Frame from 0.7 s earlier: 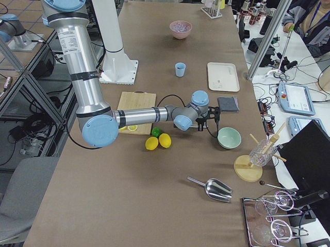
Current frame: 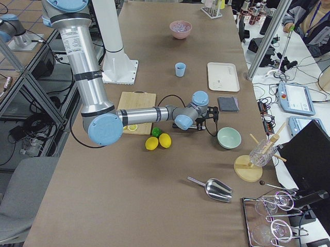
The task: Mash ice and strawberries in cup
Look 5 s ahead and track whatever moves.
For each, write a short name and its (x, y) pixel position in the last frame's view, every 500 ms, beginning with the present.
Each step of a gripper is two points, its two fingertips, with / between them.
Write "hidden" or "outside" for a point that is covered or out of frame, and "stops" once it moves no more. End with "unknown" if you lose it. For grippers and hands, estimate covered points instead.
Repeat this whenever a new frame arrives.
robot's right gripper: (199, 124)/(199, 129) (203, 118)/(203, 131) (211, 121)/(211, 137) (213, 132)/(214, 149) (210, 136)/(213, 151) (212, 128)/(217, 142) (207, 136)/(211, 150) (205, 142)/(209, 157) (206, 142)/(209, 157) (206, 140)/(209, 156) (206, 138)/(210, 154)

